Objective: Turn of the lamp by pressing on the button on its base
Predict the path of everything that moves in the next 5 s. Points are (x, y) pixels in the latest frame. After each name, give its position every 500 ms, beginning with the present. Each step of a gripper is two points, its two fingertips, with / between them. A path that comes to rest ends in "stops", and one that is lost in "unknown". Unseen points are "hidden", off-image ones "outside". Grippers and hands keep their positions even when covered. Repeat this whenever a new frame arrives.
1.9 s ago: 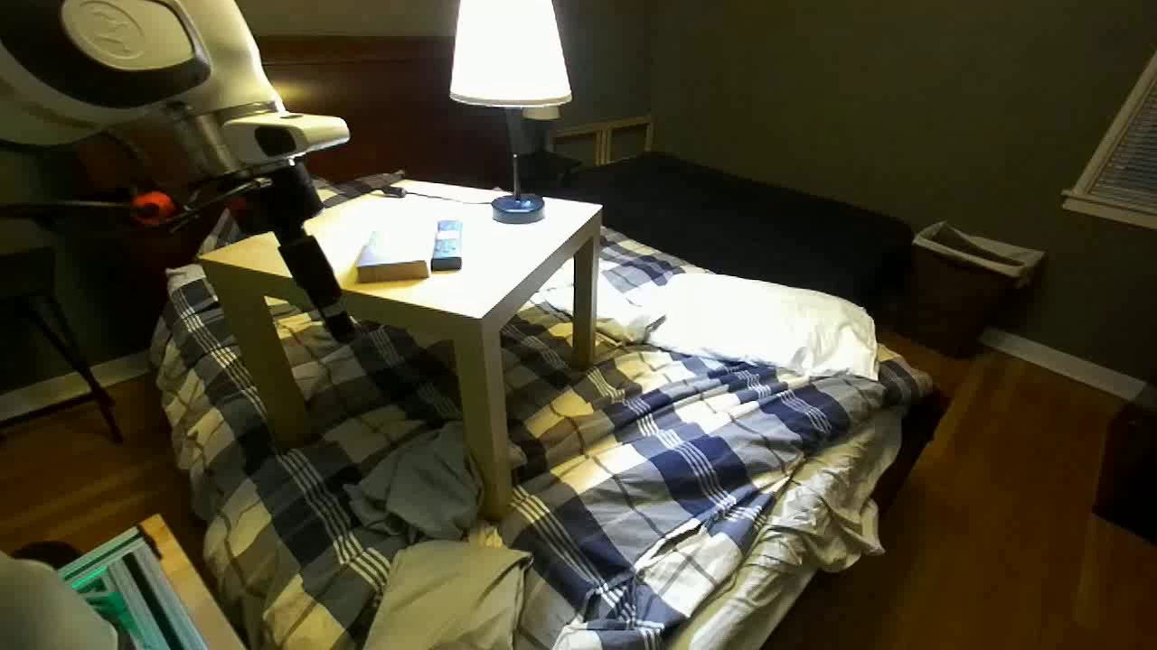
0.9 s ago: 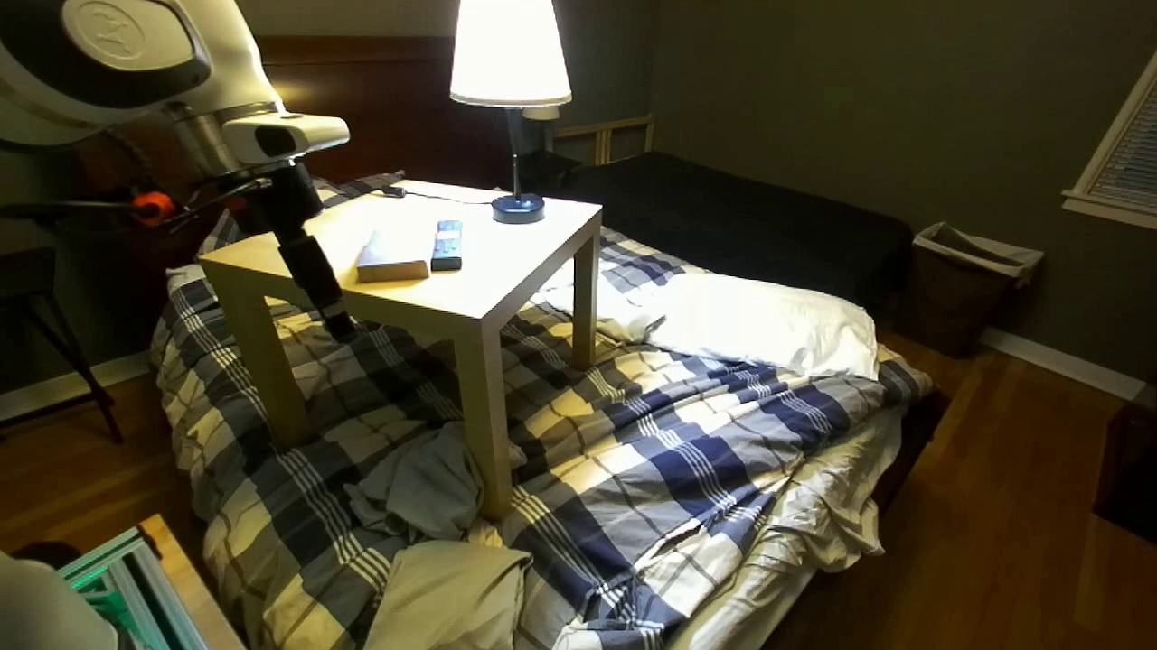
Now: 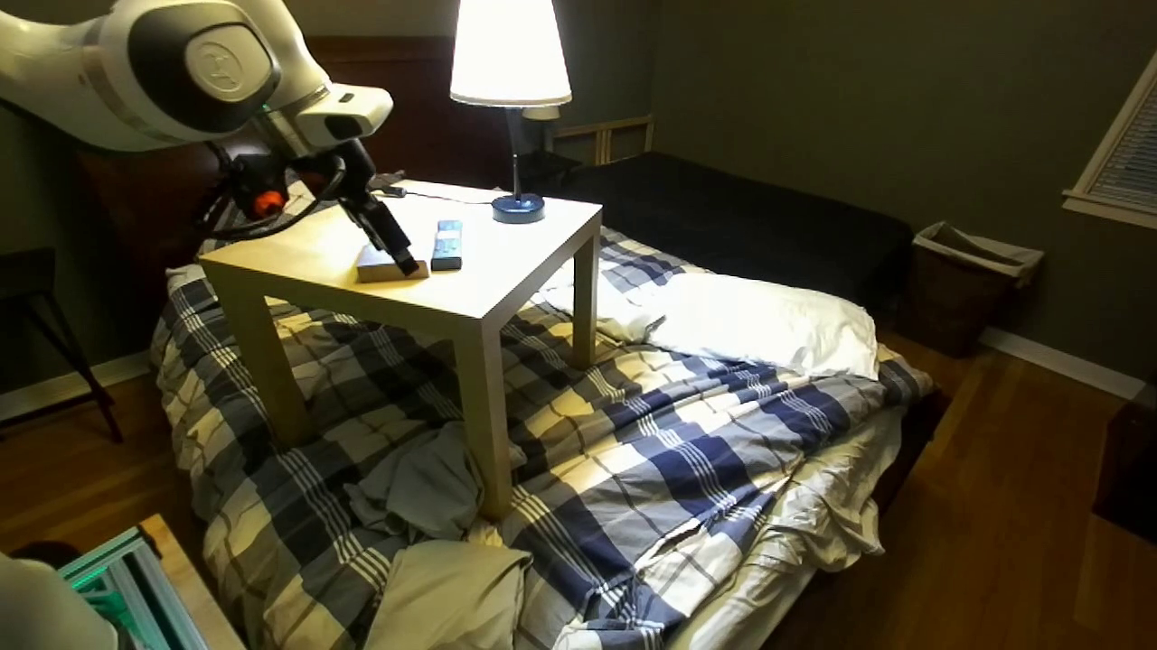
gripper: (413, 270)/(386, 248) (469, 224)/(434, 204) (502, 194)/(465, 183) (492, 182)/(478, 179) (478, 195)/(477, 195) (480, 192)/(479, 192) (507, 188)/(506, 188) (516, 191)/(516, 190) (525, 194)/(525, 194) stops

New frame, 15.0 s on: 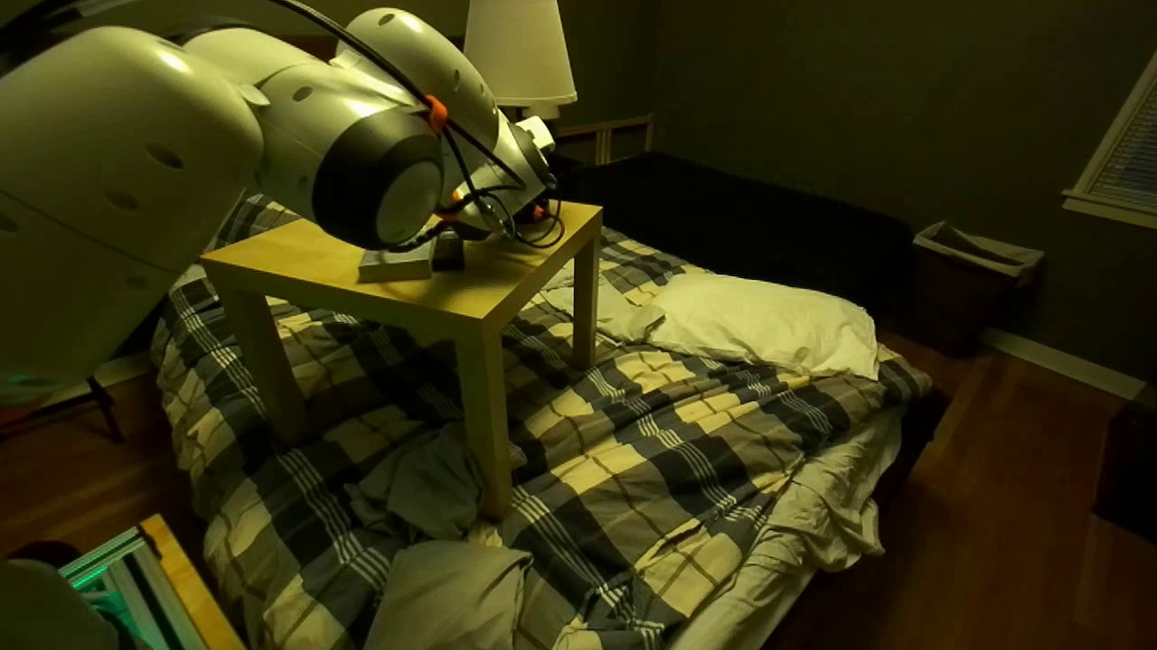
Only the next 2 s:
gripper: (544, 197)/(543, 197) (566, 195)/(565, 194) (560, 191)/(550, 187) (546, 191)/(512, 185) (513, 158)/(468, 158)

